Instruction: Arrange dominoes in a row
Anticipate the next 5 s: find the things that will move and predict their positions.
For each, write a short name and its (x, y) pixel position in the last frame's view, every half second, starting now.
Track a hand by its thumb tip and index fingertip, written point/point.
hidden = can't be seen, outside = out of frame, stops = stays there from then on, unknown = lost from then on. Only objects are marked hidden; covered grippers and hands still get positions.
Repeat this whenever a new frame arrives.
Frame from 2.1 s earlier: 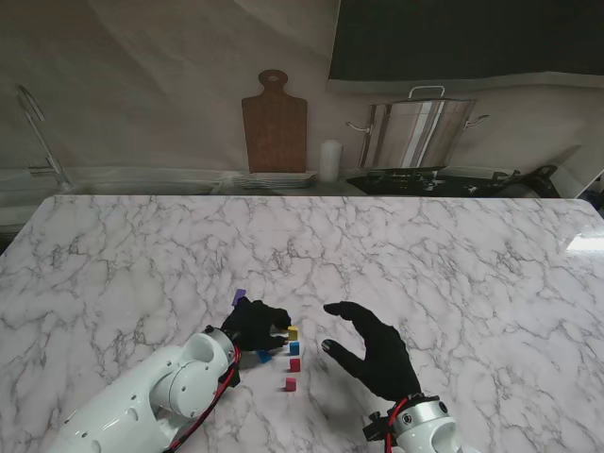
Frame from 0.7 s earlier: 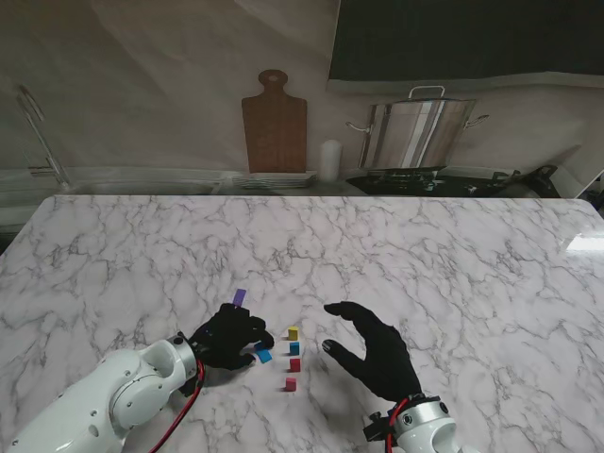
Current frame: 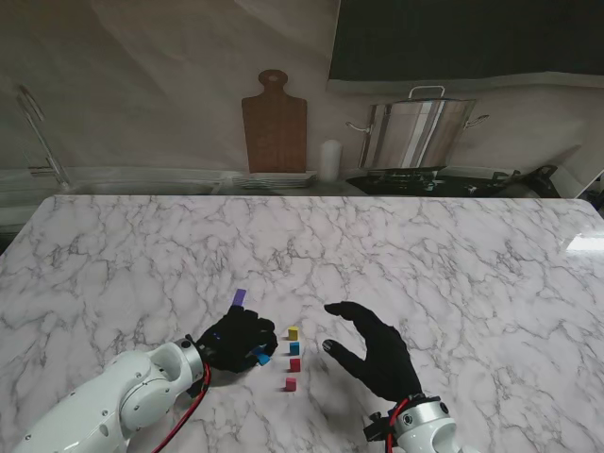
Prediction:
blue domino: (260, 356) (260, 356) (261, 355) (261, 353) (258, 348) (257, 343) (254, 334) (265, 323) (279, 310) (288, 305) (296, 305)
left hand: (258, 360)/(270, 354) (260, 360)/(266, 353) (259, 359)/(273, 349) (258, 357)/(267, 352) (256, 351)/(261, 345) (254, 346)/(257, 338) (252, 336)/(255, 326) (263, 326)/(265, 315) (277, 313)/(279, 304) (285, 308)/(287, 298) (293, 308)/(296, 298)

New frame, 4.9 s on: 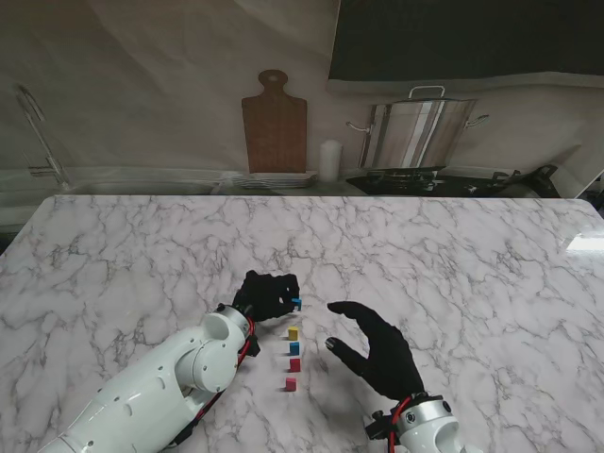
blue domino: (296, 304) (296, 311) (296, 316) stops
left hand: (293, 307)/(296, 297) (293, 313)/(296, 303) (293, 318)/(296, 309) stops

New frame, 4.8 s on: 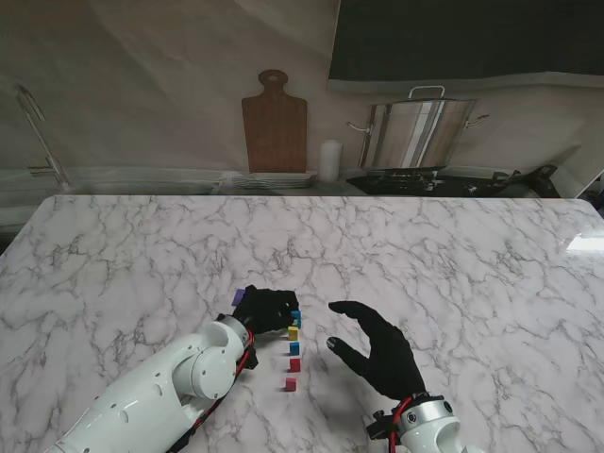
left hand: (294, 321)/(296, 310) (294, 320)/(296, 309) (293, 320)/(294, 309) (293, 320)/(294, 309) (293, 321)/(295, 310) (293, 322)/(296, 310) (293, 323)/(296, 311) (293, 323)/(296, 312) (291, 324)/(295, 312) (287, 325)/(292, 314) (282, 323)/(285, 313)

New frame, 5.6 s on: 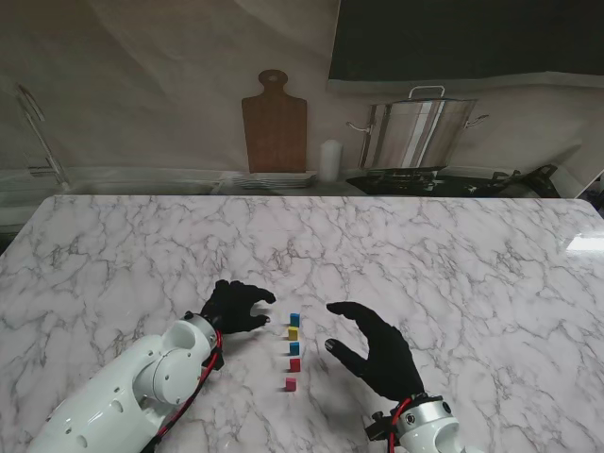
left hand: (270, 319)/(275, 301) (252, 312)/(257, 294) (243, 308)/(241, 293) (239, 306)/(233, 293) (238, 305)/(238, 293) (236, 304)/(240, 294) (240, 306)/(243, 296) (243, 308)/(247, 298) (245, 308)/(249, 299) stops

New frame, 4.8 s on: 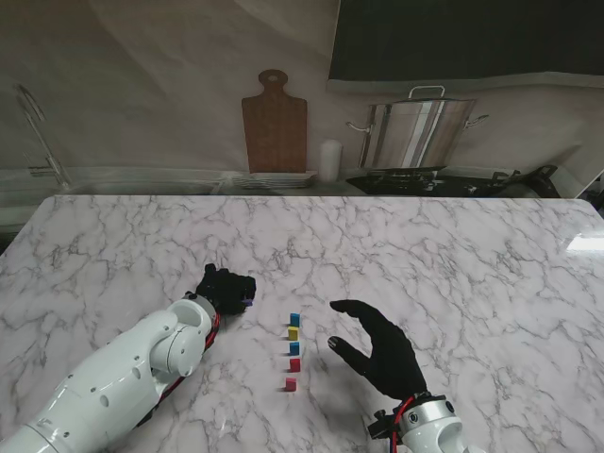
purple domino: (244, 302) (247, 302) (250, 301) (258, 299) (268, 297) (278, 297) (288, 298) (294, 299) (297, 300) (297, 303) (298, 307)
left hand: (246, 306)/(251, 298) (249, 305)/(251, 297) (251, 303)/(252, 297) (257, 302)/(258, 294) (267, 300)/(268, 291) (276, 299)/(277, 290) (287, 300)/(287, 291) (292, 301)/(294, 292) (295, 302)/(296, 293) (296, 305)/(296, 297) (296, 308)/(297, 299)

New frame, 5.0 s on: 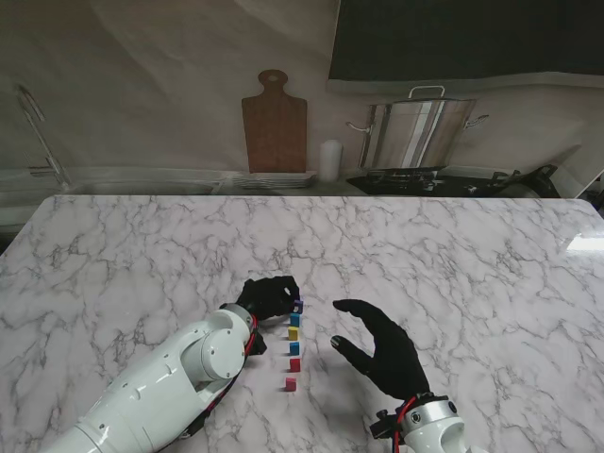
left hand: (296, 309)/(297, 299) (295, 310)/(297, 300) (293, 310)/(293, 300) (293, 310)/(293, 300) (293, 310)/(294, 300) (292, 310)/(296, 301) (291, 310)/(296, 301) (290, 311)/(294, 302) (282, 311)/(285, 300) (262, 311)/(262, 289) (253, 324)/(244, 283)

